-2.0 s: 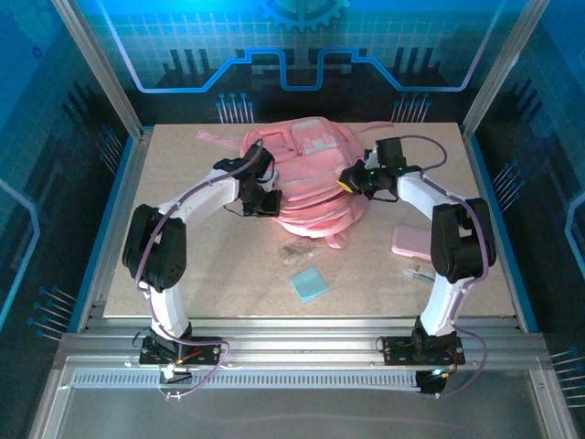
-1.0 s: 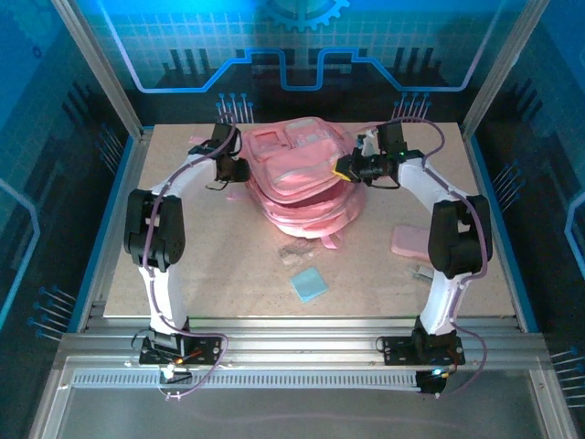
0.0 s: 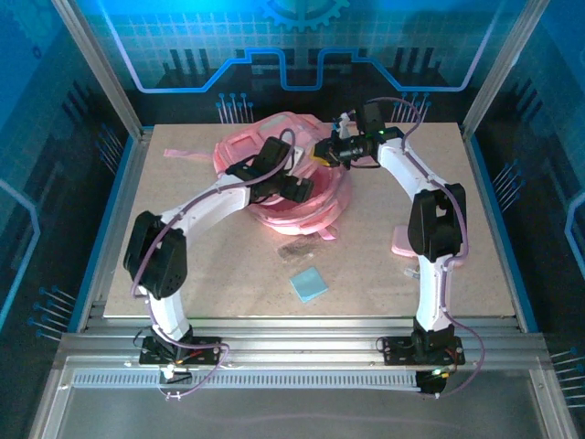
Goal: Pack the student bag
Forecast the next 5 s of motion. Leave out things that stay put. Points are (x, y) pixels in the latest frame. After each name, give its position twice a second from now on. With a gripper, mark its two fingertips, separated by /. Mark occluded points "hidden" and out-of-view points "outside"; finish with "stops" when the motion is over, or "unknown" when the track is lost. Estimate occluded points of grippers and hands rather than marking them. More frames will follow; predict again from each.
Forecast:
pink pencil case: (429, 245) (429, 245) (429, 245) (429, 245) (430, 244) (432, 238) (433, 234) (434, 234) (431, 231) (428, 230) (408, 224)
robot's left gripper: (277, 176)/(304, 187) (290, 179)/(291, 179) (281, 173)/(283, 173) (282, 171)/(284, 171) (282, 171)/(283, 171) (280, 171)/(282, 170) stops
robot's right gripper: (310, 157)/(311, 158) (309, 157)/(314, 161) (350, 173)/(375, 186) (406, 223)/(431, 245) (405, 233)/(420, 261) (417, 220)/(426, 249) (427, 221)/(432, 250) (435, 212)/(436, 241) (409, 199)/(419, 226) (413, 190)/(436, 211) (447, 216)/(470, 238)

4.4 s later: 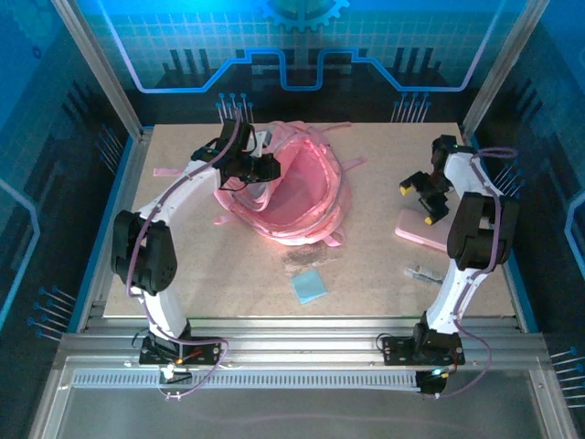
pink backpack: (288, 184) (288, 184) (288, 184) (288, 184) (287, 184) (286, 184) (286, 184) (285, 182) (284, 180) (280, 176) (276, 171)
pink pencil case: (431, 231) (412, 226) (392, 220) (377, 215) (377, 215) (378, 215) (378, 215) (375, 204) (343, 190) (293, 181) (276, 174)
robot's left gripper: (277, 172)/(279, 172) (276, 173)/(278, 172) (276, 173)/(278, 172) (276, 172)/(278, 171) (277, 170)/(278, 170) (277, 170)/(278, 170) (276, 169)/(278, 169) (277, 162)/(278, 162) (279, 161)/(281, 160) (280, 154)/(281, 153) (276, 147)/(278, 146)
robot's right gripper: (406, 196)/(425, 219) (452, 211)/(478, 232) (408, 209)/(427, 232) (374, 199)/(402, 210) (365, 216)/(392, 205) (361, 220)/(385, 206) (364, 224)/(388, 210) (371, 219)/(396, 212) (332, 185)/(356, 192) (277, 175)/(297, 189) (274, 168)/(290, 180)

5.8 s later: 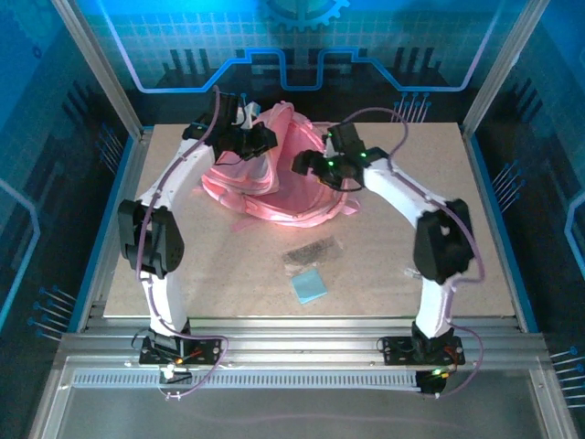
pink backpack: (276, 168) (277, 169) (277, 169) (277, 169) (277, 169) (277, 169) (277, 169) (277, 170) (289, 175) stops
clear plastic stationery packet: (311, 255) (311, 255) (311, 255) (314, 247) (325, 222) (341, 170) (303, 157) hidden hidden hidden hidden
robot's left gripper: (275, 144)/(277, 144) (278, 145)/(280, 144) (278, 147)/(280, 146) (278, 147)/(280, 146) (276, 145)/(277, 144) (275, 146)/(276, 145) (273, 143)/(274, 142) (274, 145)/(276, 144) (291, 150)/(292, 149) (296, 146)/(302, 141) (268, 164)/(279, 154)
robot's right gripper: (294, 170)/(317, 180) (325, 238)/(350, 241) (327, 251)/(345, 250) (335, 248)/(335, 248) (339, 217)/(339, 217) (364, 157)/(364, 157) (312, 144)/(312, 144) (286, 162)/(286, 162) (289, 166)/(298, 169) (337, 169)/(351, 173) (309, 218)/(326, 218)

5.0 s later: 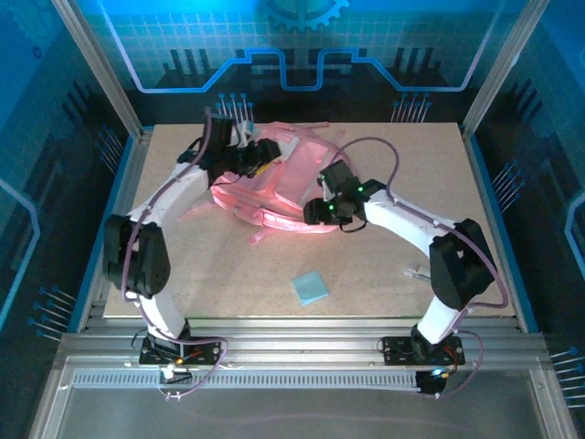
pink backpack: (290, 178) (292, 178) (292, 178) (292, 178) (293, 176) (295, 174) stops
robot's left gripper: (269, 164)/(281, 154) (234, 191)/(246, 179) (236, 192)/(245, 180) (237, 192)/(245, 179) (236, 196)/(245, 183) (235, 194)/(244, 181) (240, 175)/(240, 173) (247, 175)/(248, 174) (249, 181)/(250, 180) (247, 185)/(247, 184) (244, 179)/(244, 178)
robot's right gripper: (309, 217)/(326, 217) (272, 218)/(288, 219) (251, 218)/(261, 221) (253, 210)/(263, 214) (268, 209)/(270, 210) (284, 219)/(284, 219) (294, 224)/(294, 224) (280, 219)/(291, 220) (277, 213)/(291, 216) (283, 211)/(284, 212) (291, 215)/(291, 215)

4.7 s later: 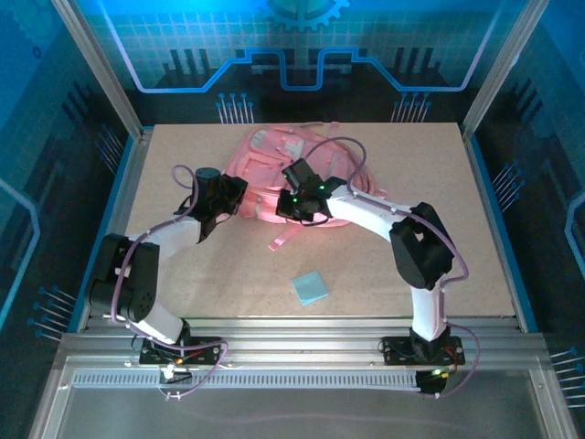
robot's left gripper: (244, 184)/(244, 183) (245, 178)/(245, 178) (248, 171)/(248, 170) (226, 163)/(232, 147) (257, 187)/(263, 170) (276, 186)/(276, 186) (276, 190)/(276, 189) (275, 185)/(275, 185) (255, 165)/(260, 154) (233, 177)/(241, 159) (257, 204)/(265, 186)
robot's right gripper: (282, 211)/(283, 212) (302, 217)/(302, 217) (326, 222)/(326, 222) (297, 220)/(297, 220) (271, 208)/(271, 208) (285, 221)/(285, 221) (315, 231)/(315, 231) (337, 217)/(337, 217) (287, 239)/(287, 239) (303, 211)/(315, 210) (295, 211)/(309, 208)

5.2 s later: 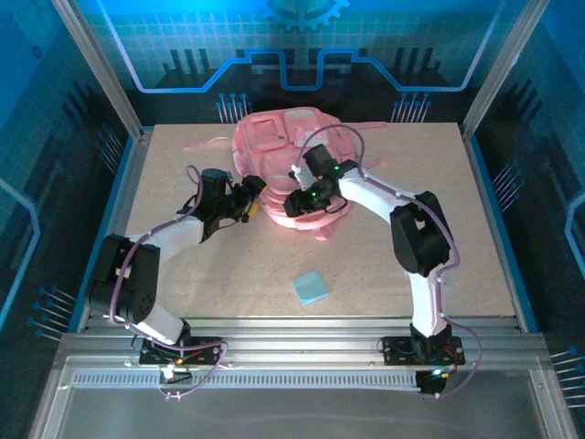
robot's left gripper: (257, 204)/(265, 186) (256, 204)/(265, 186) (252, 210)/(261, 191) (250, 187)/(258, 168) (257, 190)/(264, 170) (258, 205)/(266, 184) (266, 193)/(267, 190) (265, 192)/(266, 191) (254, 191)/(254, 190) (243, 180)/(244, 180) (223, 176)/(233, 154)
robot's right gripper: (288, 213)/(301, 209) (279, 211)/(285, 209) (274, 205)/(274, 205) (273, 197)/(273, 197) (275, 201)/(275, 201) (274, 200)/(274, 200) (277, 203)/(277, 203) (292, 206)/(292, 206) (334, 199)/(334, 199) (322, 201)/(322, 201) (290, 207)/(290, 207)

